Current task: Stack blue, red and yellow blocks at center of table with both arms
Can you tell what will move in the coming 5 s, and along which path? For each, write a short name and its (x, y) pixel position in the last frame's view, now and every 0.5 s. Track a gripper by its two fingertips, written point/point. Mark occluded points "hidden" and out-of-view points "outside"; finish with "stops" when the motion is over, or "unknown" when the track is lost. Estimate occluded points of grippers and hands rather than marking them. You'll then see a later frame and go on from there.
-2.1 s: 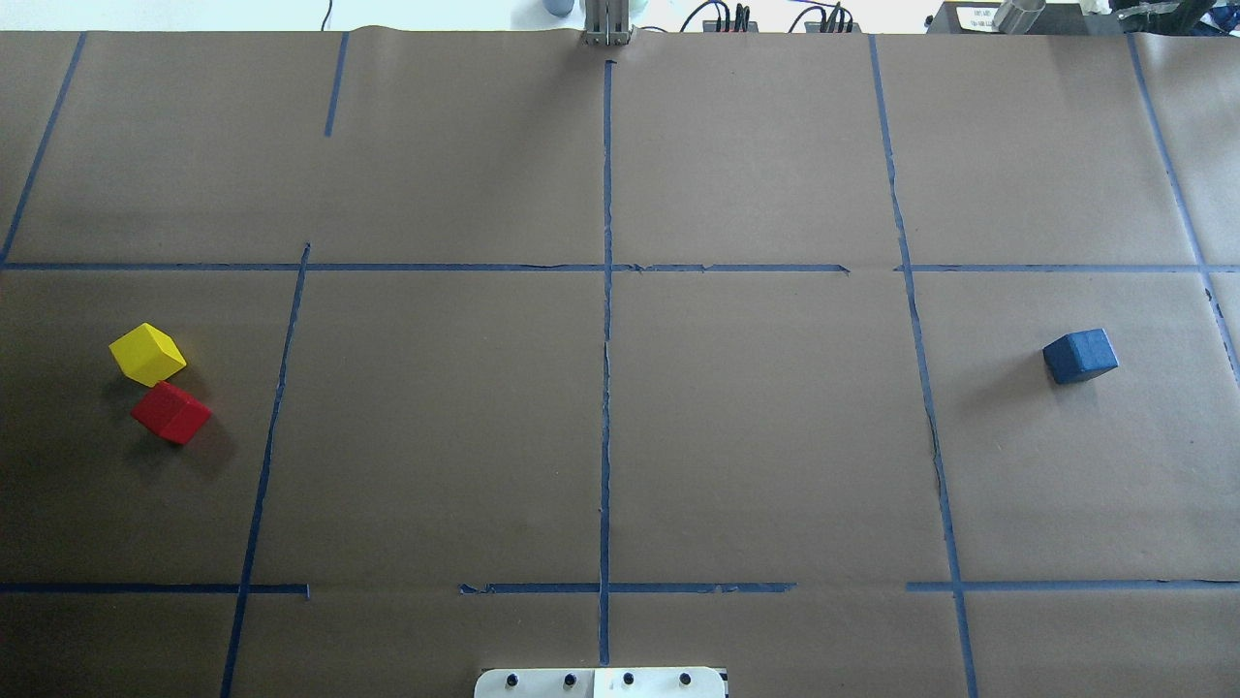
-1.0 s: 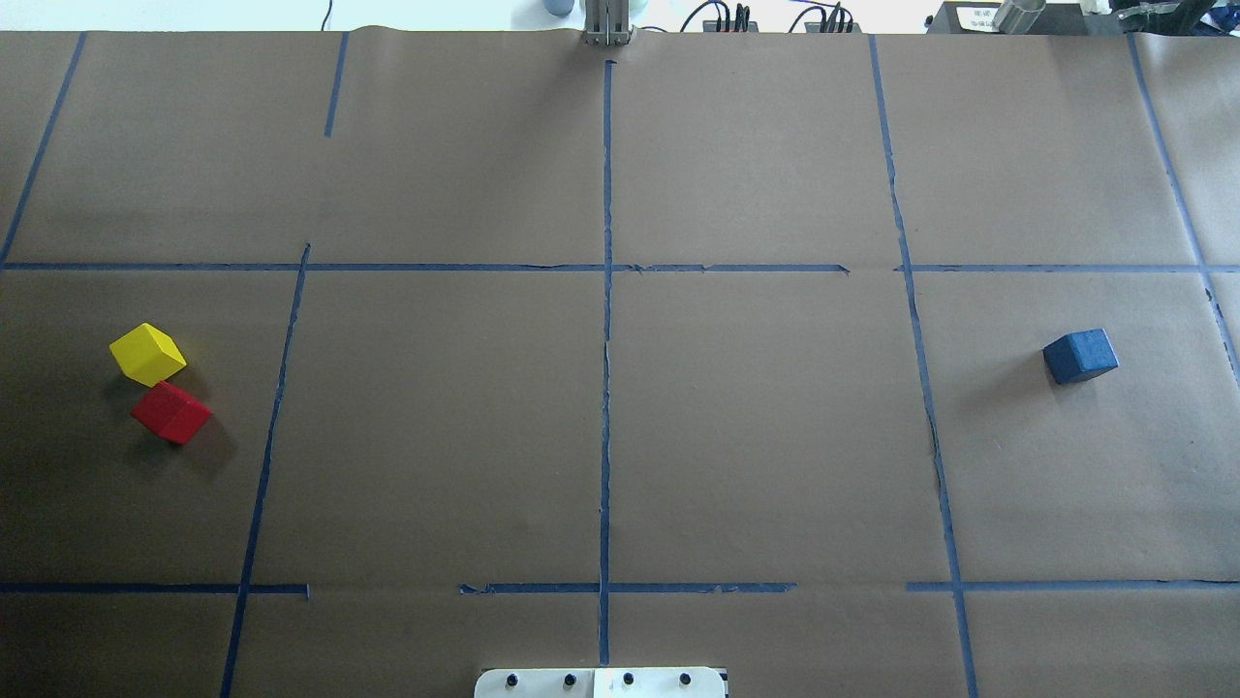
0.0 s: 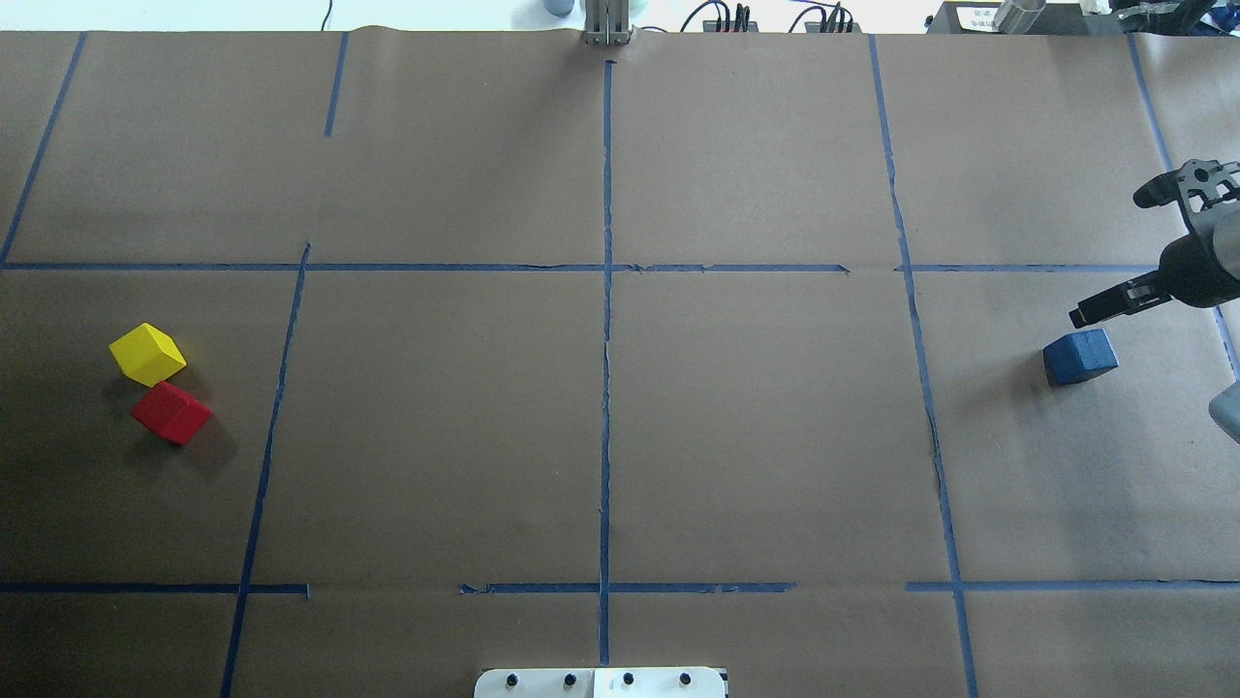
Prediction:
blue block: (1081, 357) (1081, 357) (1081, 357) (1068, 348) (1007, 319) (850, 311) (640, 327) (597, 349) (600, 354) stops
robot's right gripper: (1074, 316)/(1134, 296) (1064, 334)/(1124, 316) (1054, 347)/(1113, 331) (1051, 345)/(1097, 333) (961, 296)/(997, 289) (769, 275)/(810, 274) (601, 308)/(643, 311) (572, 339)/(613, 340) (578, 343)/(619, 344) (577, 344)/(626, 344) (561, 295)/(636, 299)

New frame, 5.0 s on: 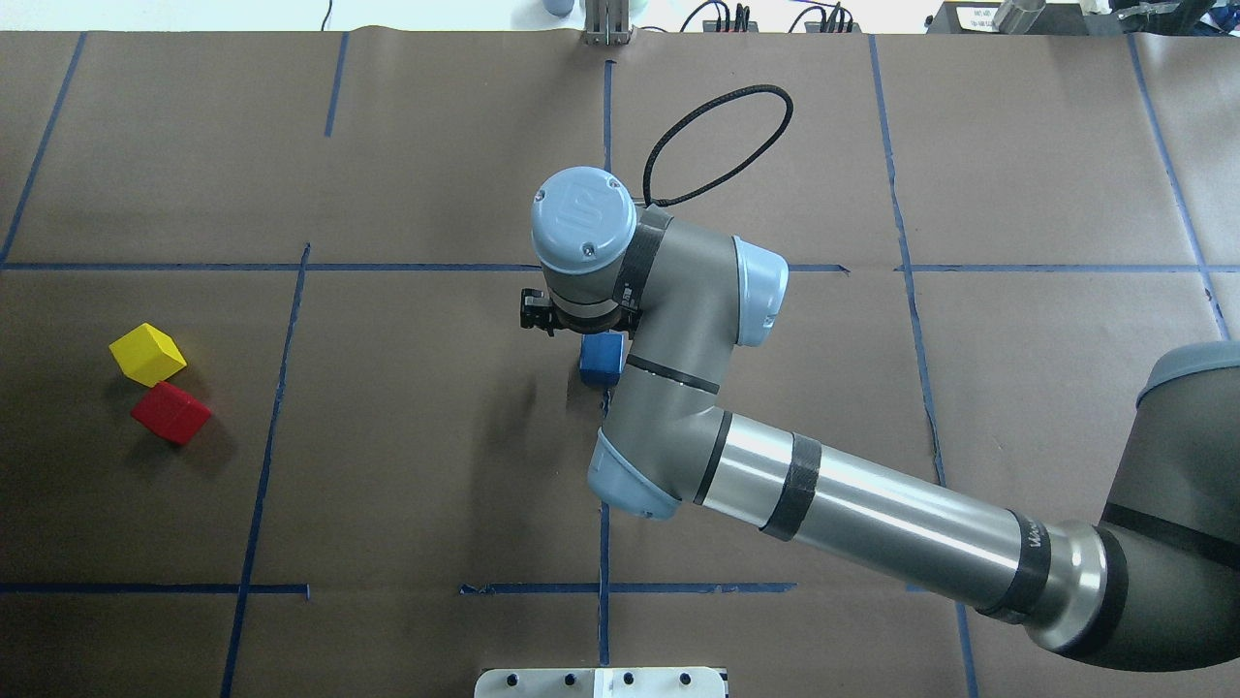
red block: (172, 413) (172, 413) (172, 413) (172, 413) (172, 413) (172, 413) (172, 413) (176, 414) (183, 415) (215, 401) (329, 364)
robot's left gripper: outside outside outside outside/(34, 327) (79, 342)/(137, 372) (123, 370)/(182, 399) (137, 389)/(195, 419) (140, 400)/(198, 429) (159, 405)/(198, 424) (188, 390)/(223, 407) (300, 346)/(343, 355)
robot's right gripper: (559, 303)/(632, 306) (685, 222)/(761, 219) (958, 185)/(1028, 163) outside outside outside outside outside outside outside outside

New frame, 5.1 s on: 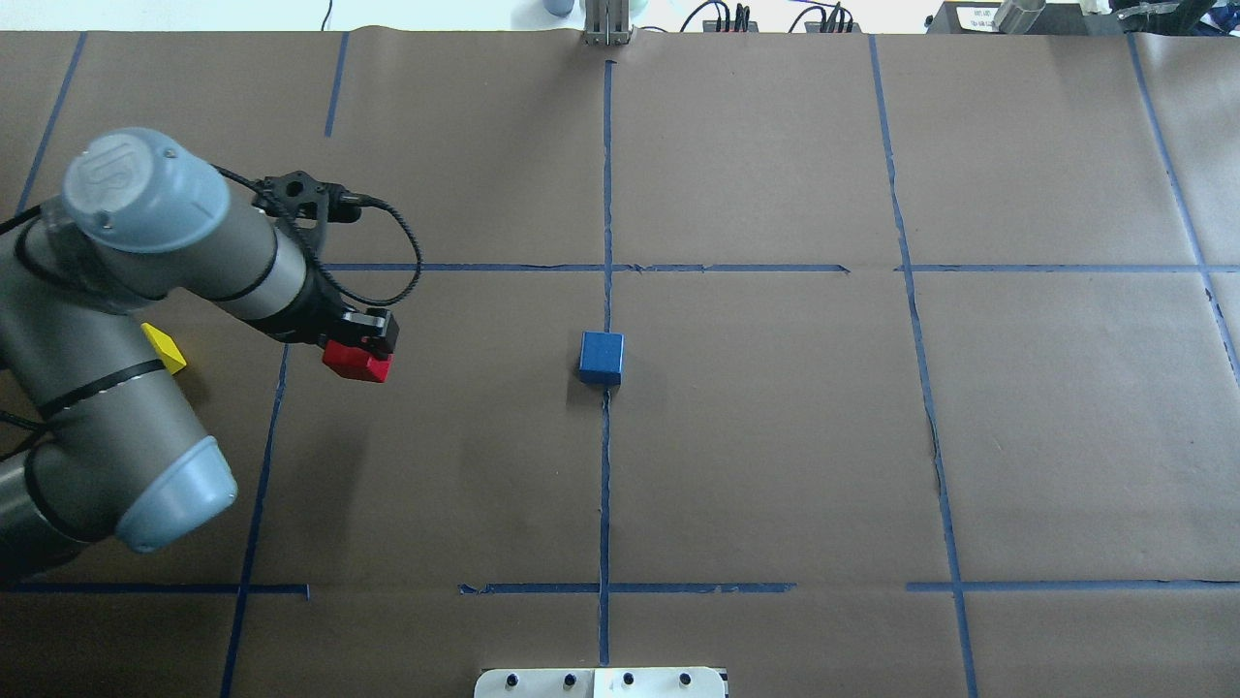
red block: (358, 355) (511, 351) (561, 353) (601, 347) stops
robot's left gripper: (339, 346)/(383, 353) (488, 349)/(534, 349) (556, 352)/(602, 351) (579, 345)/(625, 346) (584, 343)/(628, 344) (580, 342)/(624, 344) (577, 343)/(621, 345) (565, 342)/(634, 345) (536, 317)/(613, 320) (363, 260)/(438, 274) (157, 226)/(215, 265)

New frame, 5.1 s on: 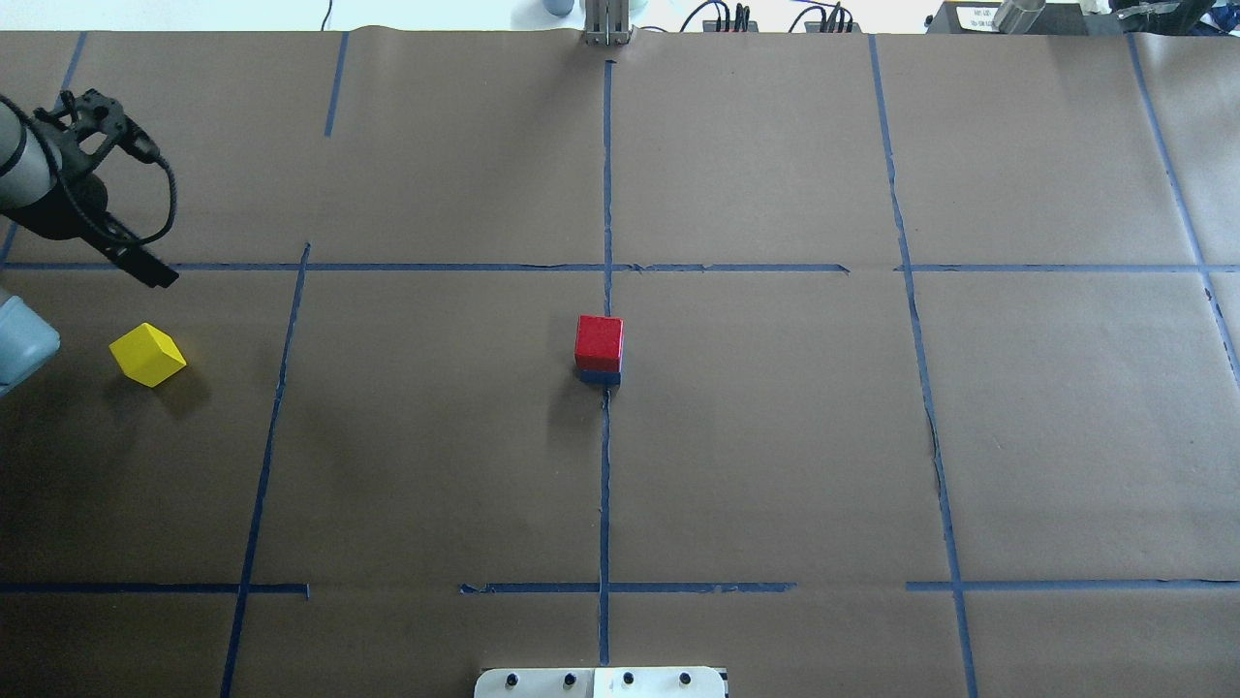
yellow block: (147, 355) (147, 355) (147, 355) (150, 356) (159, 360) (179, 355) (247, 319) (400, 311) (569, 327) (589, 329) (595, 331)
robot's left gripper: (128, 234)/(180, 278) (94, 272)/(130, 323) (102, 304)/(137, 355) (126, 336)/(160, 384) (142, 347)/(173, 388) (168, 349)/(192, 374) (259, 306)/(297, 316) (424, 310)/(469, 311) (544, 328)/(591, 327) (571, 331)/(617, 332) (573, 332)/(619, 334)

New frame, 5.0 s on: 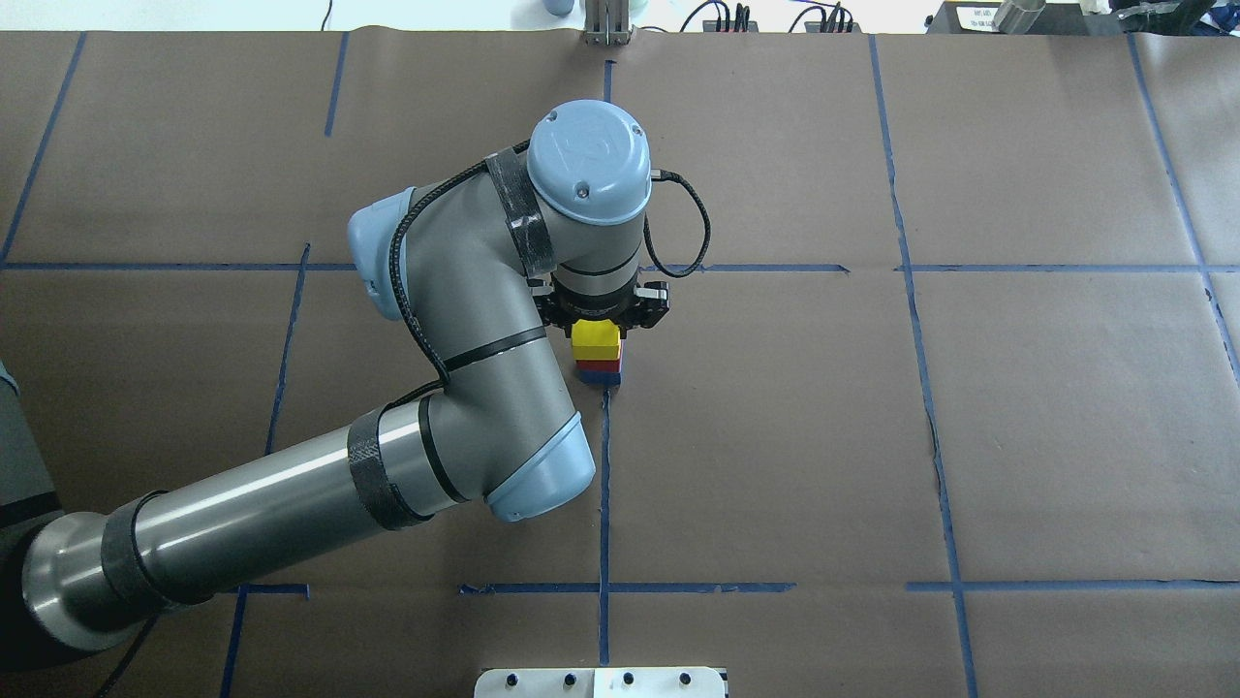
robot's left gripper: (573, 332)/(619, 334) (576, 330)/(621, 332) (575, 330)/(620, 332) (560, 327)/(634, 330) (560, 310)/(641, 313) (459, 291)/(543, 298) (214, 253)/(295, 274) outside outside outside outside

